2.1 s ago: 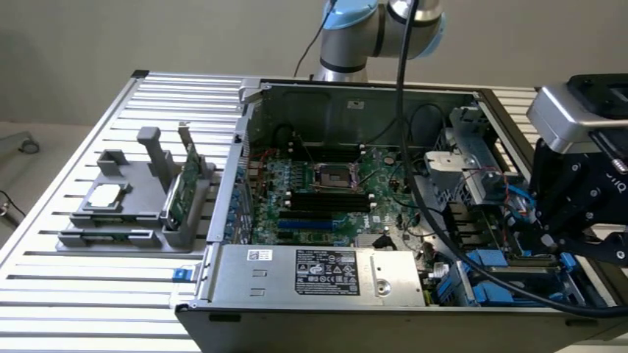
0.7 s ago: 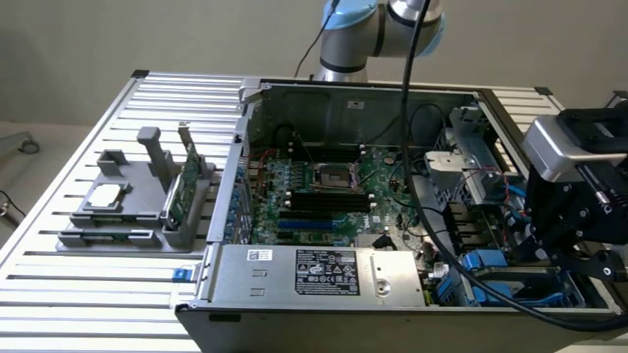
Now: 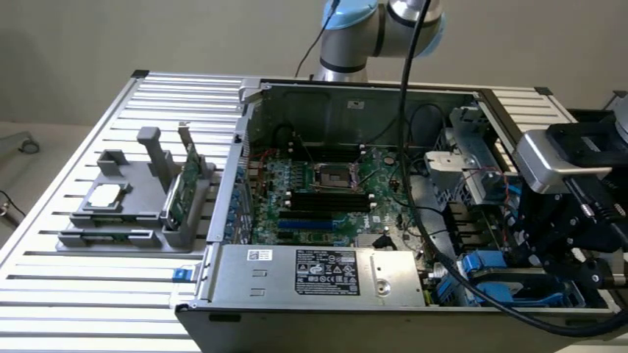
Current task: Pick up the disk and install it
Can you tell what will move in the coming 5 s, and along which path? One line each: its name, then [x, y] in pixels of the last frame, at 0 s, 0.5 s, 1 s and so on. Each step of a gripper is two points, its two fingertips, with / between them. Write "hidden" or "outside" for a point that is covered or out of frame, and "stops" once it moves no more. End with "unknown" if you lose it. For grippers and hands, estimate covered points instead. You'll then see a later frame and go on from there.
gripper: [515, 265]/[516, 266] [512, 268]/[512, 269] [510, 269]/[511, 270] [509, 271]/[509, 272] [511, 268]/[511, 269] [521, 259]/[522, 260] [533, 249]/[533, 249] [544, 239]/[544, 239] stops

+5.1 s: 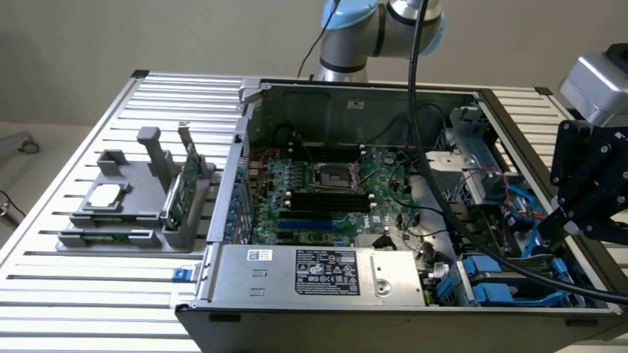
gripper: [544, 239]/[544, 239] [542, 236]/[546, 242] [538, 227]/[551, 251] [539, 227]/[550, 251] [541, 227]/[549, 251] [542, 227]/[548, 250] [544, 227]/[547, 250] [546, 227]/[547, 249] [547, 228]/[545, 249] stops

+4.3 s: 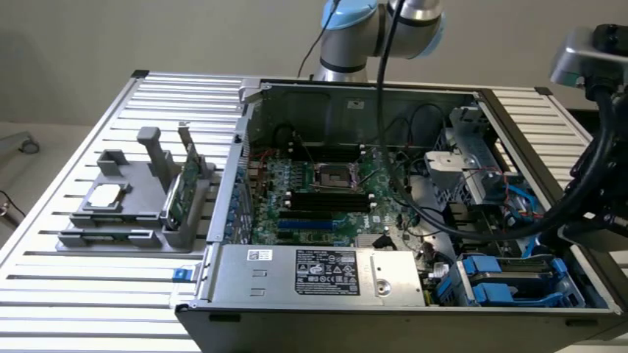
gripper: [548, 229]/[545, 249] [550, 230]/[544, 249] [551, 231]/[542, 249] [552, 232]/[541, 249] [553, 234]/[540, 249] [555, 236]/[539, 248] [556, 238]/[538, 248] [556, 239]/[537, 248] [557, 241]/[536, 248] stops

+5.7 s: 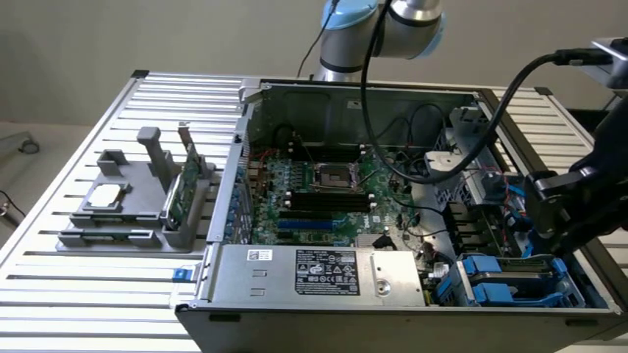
gripper: [557, 248]/[532, 249] [556, 250]/[530, 249] [555, 252]/[529, 249] [555, 254]/[527, 249] [553, 256]/[526, 250] [553, 258]/[525, 250] [551, 260]/[524, 250] [550, 260]/[523, 249] [549, 259]/[523, 247] [547, 255]/[522, 242] [546, 251]/[522, 238]

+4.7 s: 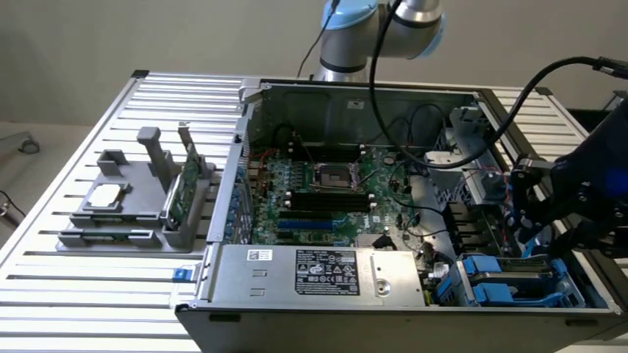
gripper: [547, 253]/[521, 240] [547, 251]/[522, 238] [549, 253]/[524, 239] [551, 254]/[526, 240] [553, 255]/[529, 241] [556, 256]/[532, 241] [558, 257]/[534, 242] [557, 261]/[533, 245] stops

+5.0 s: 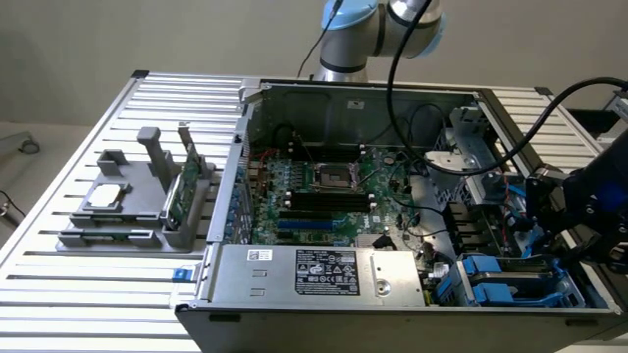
gripper: [558, 263]/[535, 247] [557, 263]/[534, 247] [555, 262]/[532, 246] [557, 261]/[534, 245] [558, 261]/[536, 245] [557, 261]/[536, 246] [549, 257]/[540, 250] [548, 256]/[538, 250] [544, 255]/[538, 251] stops

